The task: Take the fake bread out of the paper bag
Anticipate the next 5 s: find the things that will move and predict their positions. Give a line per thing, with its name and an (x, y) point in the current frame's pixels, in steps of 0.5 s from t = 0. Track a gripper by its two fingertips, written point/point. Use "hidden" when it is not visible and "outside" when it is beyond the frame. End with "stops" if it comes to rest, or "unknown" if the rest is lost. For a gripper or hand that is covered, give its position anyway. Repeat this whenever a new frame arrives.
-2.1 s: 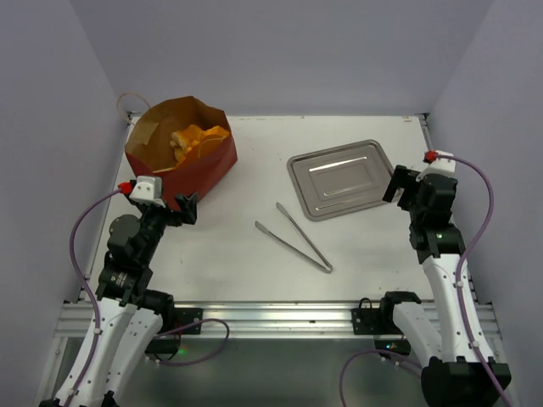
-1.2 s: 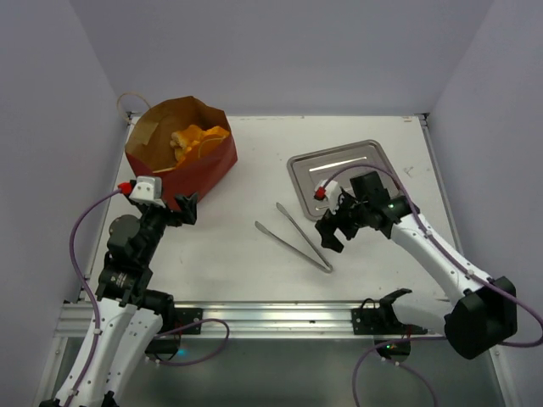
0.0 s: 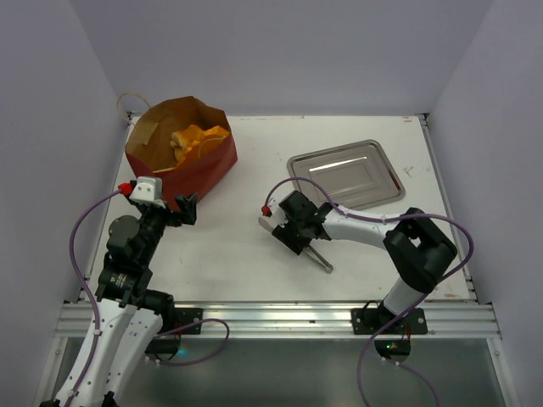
metal tongs: (297, 242) (308, 235) (311, 214) (303, 206) (302, 205) (301, 204) (299, 199) (299, 198) (310, 195) (320, 192) (324, 190)
robot's left gripper: (162, 187)/(195, 192) (165, 187)/(197, 194) (215, 195)/(233, 211) (280, 200)/(295, 209) (294, 184)/(304, 190) (300, 185)/(302, 186) (296, 179)/(297, 180) (295, 178)/(297, 179) (266, 170)/(282, 180) (194, 157)/(227, 162) (179, 135)/(215, 137)
robot's right gripper: (292, 248)/(300, 236) (308, 238)/(308, 237) (312, 213)/(312, 212) (300, 211)/(300, 210) (300, 212)/(300, 212) (300, 213)/(299, 210) (301, 220)/(299, 211) (299, 221)/(298, 219) (306, 218)/(306, 215) (322, 210)/(327, 201) (327, 207)/(333, 198)

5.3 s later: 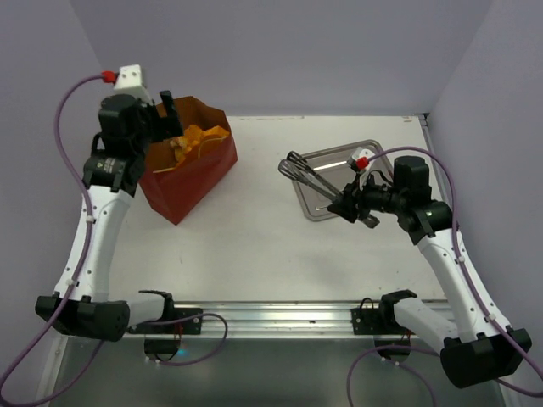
red paper bag: (181, 158) (181, 158) (179, 158) (200, 161) (221, 174) (232, 188) (237, 192) (240, 193) stops
metal tongs: (327, 190) (325, 194) (325, 196) (327, 171) (303, 202) (304, 207) (296, 208) (287, 209) (279, 209) (277, 209) (287, 214)
long braided bread loaf: (202, 150) (202, 150) (202, 150) (218, 167) (234, 188) (243, 206) (248, 210) (251, 212) (252, 212) (253, 214) (255, 218)
round bread bun: (187, 142) (187, 142) (185, 142) (202, 146) (224, 161) (251, 183) (257, 189) (261, 193) stops
robot's left gripper: (144, 120)/(178, 115) (114, 130)/(141, 119) (139, 135)/(146, 133) (162, 134)/(162, 134) (201, 154)/(201, 154) (221, 180)/(221, 180) (229, 181)/(229, 181) (239, 189)/(239, 189) stops
robot's right gripper: (329, 207)/(335, 198) (326, 213)/(331, 204) (326, 214)/(330, 205) (329, 193)/(333, 184) (312, 211)/(314, 200) (310, 218)/(313, 206) (312, 210)/(314, 197) (307, 225)/(307, 211) (308, 222)/(309, 210) (308, 221)/(308, 218) (307, 217)/(308, 214)

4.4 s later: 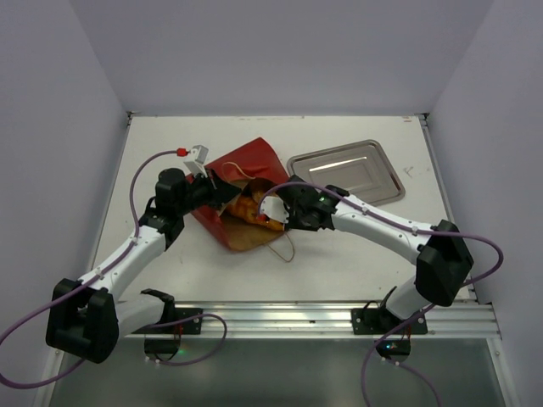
red paper bag: (242, 195) (242, 195) (242, 195) (242, 196) (239, 197) (232, 199) (227, 201) stops
metal tongs: (276, 209) (286, 213) (295, 219) (297, 228) (296, 233) (297, 231) (294, 220) (294, 209) (287, 219) (275, 225) (269, 229)
long braided bread loaf: (253, 214) (255, 218) (256, 221) (255, 222) (251, 224) stops
round bread bun: (262, 194) (263, 193) (264, 193) (263, 195) (259, 194) (252, 193) stops
robot's left gripper: (240, 189)/(240, 189) (239, 187)/(239, 187) (239, 187)/(239, 187) (240, 189)/(240, 189) (239, 190)/(239, 190) (225, 188)/(225, 188) (228, 192)/(228, 192) stops
robot's right gripper: (308, 221)/(308, 218) (307, 217)/(307, 214) (306, 233)/(307, 223) (308, 239)/(310, 226) (311, 246)/(312, 234) (311, 238)/(312, 229) (303, 231)/(305, 224) (303, 219)/(304, 214) (295, 230)/(295, 223) (290, 238)/(291, 227) (288, 239)/(289, 225)

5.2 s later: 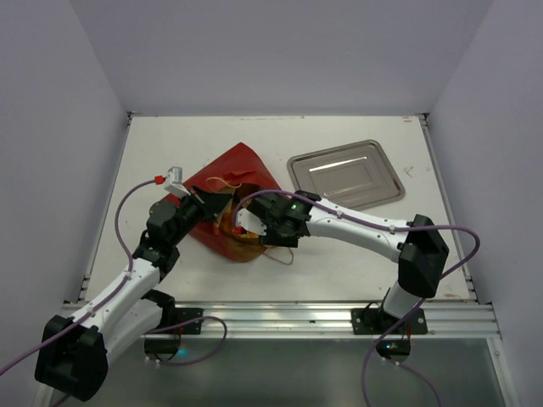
red paper bag: (227, 203) (227, 203) (226, 205) (225, 203) (233, 198) (234, 195) (236, 197) (237, 200) stops
metal tongs: (267, 230) (270, 232) (266, 230) (285, 227) (310, 227) (350, 212) (374, 190) (384, 176) (387, 172) (390, 169) (384, 190)
long braided bread loaf: (250, 227) (249, 228) (249, 230) (253, 225) (269, 219) (316, 191) (351, 174) (367, 164) (372, 161) stops
robot's left gripper: (230, 194)/(230, 194) (228, 193)/(228, 193) (228, 195)/(228, 195) (225, 191)/(225, 191) (223, 183)/(223, 183) (221, 177)/(221, 177) (223, 181)/(223, 181) (223, 185)/(223, 185) stops
robot's right gripper: (289, 239)/(290, 226) (289, 243)/(289, 233) (289, 239)/(290, 230) (296, 234)/(297, 225) (321, 233)/(322, 224) (361, 224)/(366, 215) (378, 199)/(385, 193) (386, 181)/(393, 176) (393, 185)/(402, 179) (392, 178)/(403, 171) (382, 187)/(389, 176)

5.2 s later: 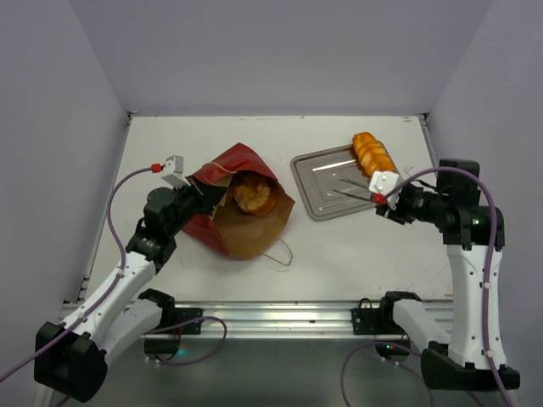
metal tongs: (381, 198) (302, 237) (276, 216) (268, 210) (263, 208) (278, 211) (305, 216) (349, 200) (361, 172) stops
round bread bun: (255, 195) (257, 192) (257, 191) (257, 190) (256, 189) (260, 195) (268, 206) (308, 180) (332, 154) (339, 153) (344, 155)
robot's right gripper: (377, 204)/(381, 191) (321, 238)/(318, 226) (296, 211)/(293, 200) (295, 206)/(293, 193) (296, 208)/(293, 195) (296, 207)/(295, 203) (321, 214)/(321, 209) (367, 208)/(370, 203) (366, 181)/(369, 177) (369, 176)/(372, 172) (370, 185)/(376, 176)

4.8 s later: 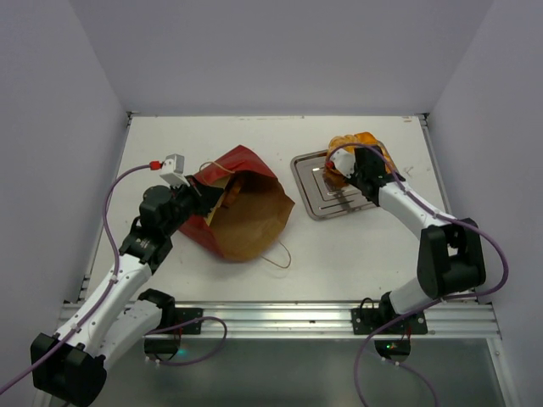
metal tongs: (361, 172) (362, 174) (362, 179) (332, 225) (272, 221) (261, 211) (256, 208) (257, 209) (280, 214) (313, 211) (351, 194)
bread slice: (232, 192) (232, 192) (232, 192) (231, 195) (231, 195) (231, 195) (233, 195) (238, 197) (239, 209) (259, 205) (301, 173)
robot's right gripper: (371, 183)/(375, 177) (368, 184)/(376, 173) (360, 191)/(367, 181) (346, 236)/(346, 222) (287, 223)/(284, 211) (276, 202)/(272, 191) (276, 205)/(270, 195) (274, 202)/(272, 199) (293, 207)/(292, 203) (326, 217)/(326, 212) (367, 202)/(369, 198)

